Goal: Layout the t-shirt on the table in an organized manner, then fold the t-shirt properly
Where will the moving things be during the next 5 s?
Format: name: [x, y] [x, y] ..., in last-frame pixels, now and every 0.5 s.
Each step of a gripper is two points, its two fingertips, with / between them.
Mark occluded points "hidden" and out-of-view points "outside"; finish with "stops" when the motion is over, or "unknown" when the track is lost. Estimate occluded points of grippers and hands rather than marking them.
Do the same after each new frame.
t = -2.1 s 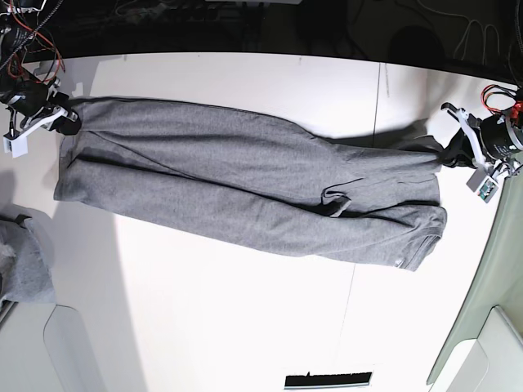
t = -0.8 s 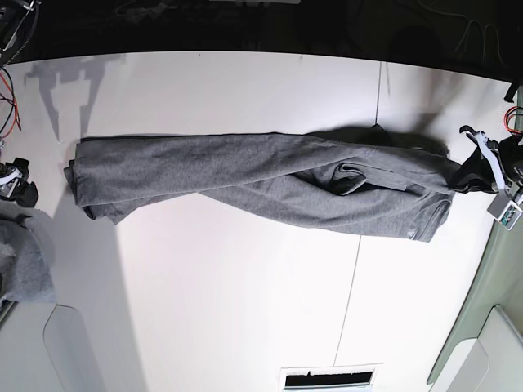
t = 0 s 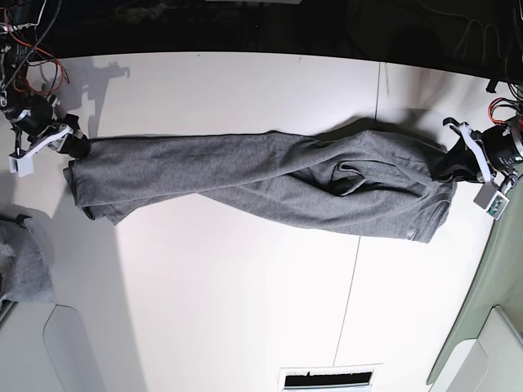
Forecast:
grey t-shirt: [271, 176] [266, 176] [229, 150] [228, 143] [231, 139] [233, 139] [235, 137] [238, 135] [241, 139] [248, 150] [251, 155]
robot's left gripper: [430, 180]/[430, 179] [444, 189]/[443, 188] [442, 170]/[442, 169] [409, 124]/[408, 124] [402, 121]/[393, 110] [406, 138]/[393, 122] [386, 130]/[371, 116] [386, 94]/[372, 80] [383, 84]/[383, 83] [386, 71]/[385, 70] [395, 74]/[391, 71]
robot's right gripper: [92, 155]/[82, 152] [64, 157]/[63, 157] [5, 123]/[4, 123] [36, 114]/[26, 113] [28, 192]/[18, 191] [164, 222]/[164, 222] [276, 186]/[272, 189] [340, 136]/[329, 161] [330, 166]/[329, 167] [270, 299]/[269, 299] [268, 269]/[235, 286]

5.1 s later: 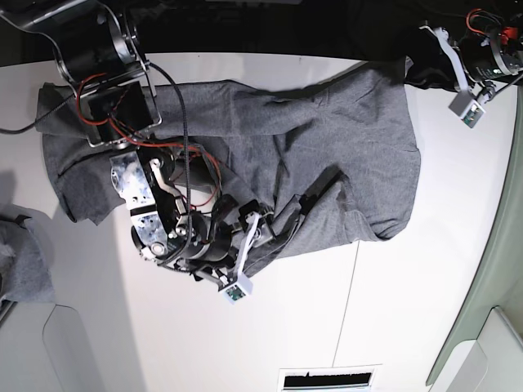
grey t-shirt: [252, 155] [252, 155] [250, 155] [228, 166] [224, 172] [227, 175] [227, 179] [217, 185] [217, 185] [217, 184] [222, 181]
robot's left gripper: [410, 87]/[404, 82] [410, 127]/[393, 109] [337, 108]/[322, 94] [398, 137]/[384, 126] [375, 178]/[361, 163] [224, 106]/[212, 83] [182, 98]/[171, 83] [222, 111]/[210, 97] [195, 142]/[182, 127] [154, 148]/[141, 136] [203, 137]/[190, 128]
robot's right gripper: [270, 247]/[237, 265] [231, 201]/[200, 220] [215, 193]/[209, 197] [173, 284]/[148, 299] [161, 245]/[130, 259] [145, 215]/[114, 228] [167, 194]/[137, 206] [140, 223]/[126, 229] [163, 221]/[136, 232] [156, 227]/[129, 237] [114, 228]/[92, 236]

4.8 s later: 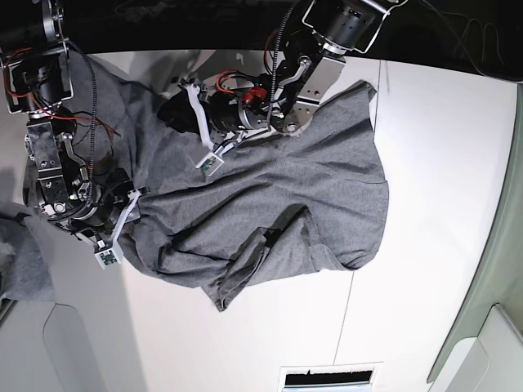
grey t-shirt: [217, 182] [230, 180] [268, 176] [278, 174] stops
robot's left gripper: [174, 128]/[161, 118] [248, 148]/[235, 140] [330, 156]/[319, 148] [340, 162]/[329, 153] stops
robot's right gripper: [138, 228]/[116, 235] [91, 229]/[69, 236] [105, 218]/[84, 224] [144, 132]/[122, 145] [127, 98]/[105, 108] [132, 95]/[132, 95] [109, 113]/[109, 113] [127, 99]/[105, 104] [127, 104]/[126, 104] [129, 111]/[118, 114] [137, 98]/[123, 101]

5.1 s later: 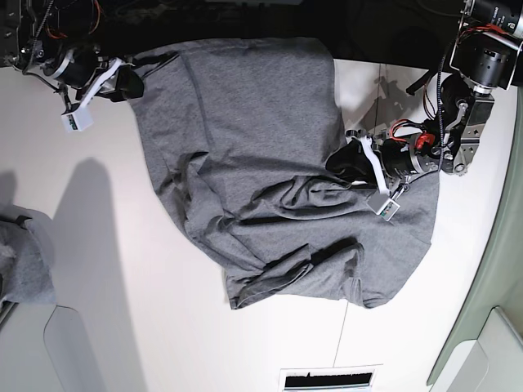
grey t-shirt: [278, 174] [276, 177] [269, 179] [266, 178] [270, 174] [274, 172] [277, 174] [281, 175] [284, 176] [286, 174] [280, 174]
robot's left gripper: [340, 163]/[328, 154] [340, 163]/[328, 154] [342, 162]/[330, 153] [364, 164]/[352, 155] [356, 148]/[345, 140] [332, 115]/[322, 102] [311, 106]/[308, 102] [342, 174]/[341, 173] [354, 200]/[349, 197] [347, 191]/[340, 187] [347, 174]/[335, 167]
robot's right gripper: [143, 97]/[132, 99] [125, 124]/[124, 125] [54, 149]/[53, 149] [40, 151]/[28, 152] [60, 228]/[60, 228] [219, 269]/[219, 269] [225, 225]/[225, 225] [194, 204]/[194, 204] [209, 214]/[209, 214] [217, 289]/[197, 296] [223, 254]/[222, 254]

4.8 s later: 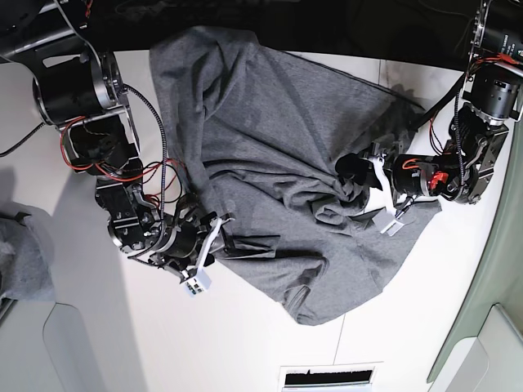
grey t-shirt: [288, 173] [266, 177] [247, 180] [241, 180] [241, 180] [241, 180] [241, 180] [242, 181] [258, 193] stops
robot's left gripper: [347, 174]/[335, 167] [355, 179]/[342, 170] [356, 161]/[343, 152] [358, 162]/[345, 152] [357, 158]/[345, 148] [356, 154]/[344, 144] [356, 153]/[344, 143] [370, 166]/[357, 156] [411, 202]/[396, 194] [405, 213]/[391, 206] [389, 215]/[375, 208]
robot's right gripper: [232, 254]/[215, 263] [198, 290]/[197, 290] [110, 284]/[100, 283] [91, 277]/[79, 273] [132, 291]/[107, 291] [127, 281]/[127, 281] [117, 269]/[101, 270] [99, 266]/[99, 266] [67, 207]/[66, 207] [64, 208]/[53, 205] [82, 221]/[81, 221]

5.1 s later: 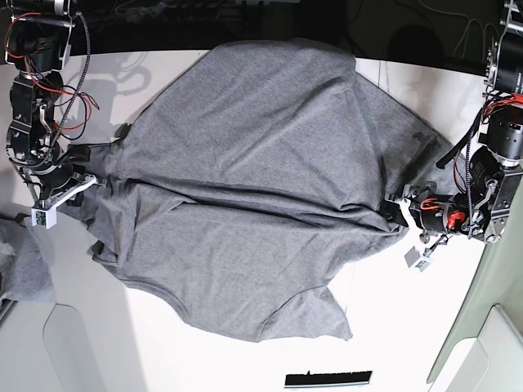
grey t-shirt: [261, 193] [258, 192] [258, 192] [257, 191] [260, 190] [258, 186] [249, 179] [251, 179] [251, 178] [247, 177] [237, 176]
robot's left gripper: [389, 215]/[375, 208] [393, 212]/[379, 204] [380, 215]/[367, 207] [387, 199]/[375, 190] [420, 188]/[405, 179] [396, 224]/[381, 215] [369, 231]/[355, 218] [419, 232]/[405, 222] [428, 227]/[414, 216] [437, 240]/[423, 228] [439, 237]/[426, 226]
robot's right gripper: [82, 211]/[82, 211] [74, 159]/[73, 159] [54, 229]/[54, 229] [114, 279]/[113, 279] [98, 236]/[98, 236] [89, 181]/[89, 181] [76, 203]/[76, 203] [136, 238]/[136, 238] [104, 226]/[104, 226] [84, 196]/[84, 196] [57, 182]/[57, 182]

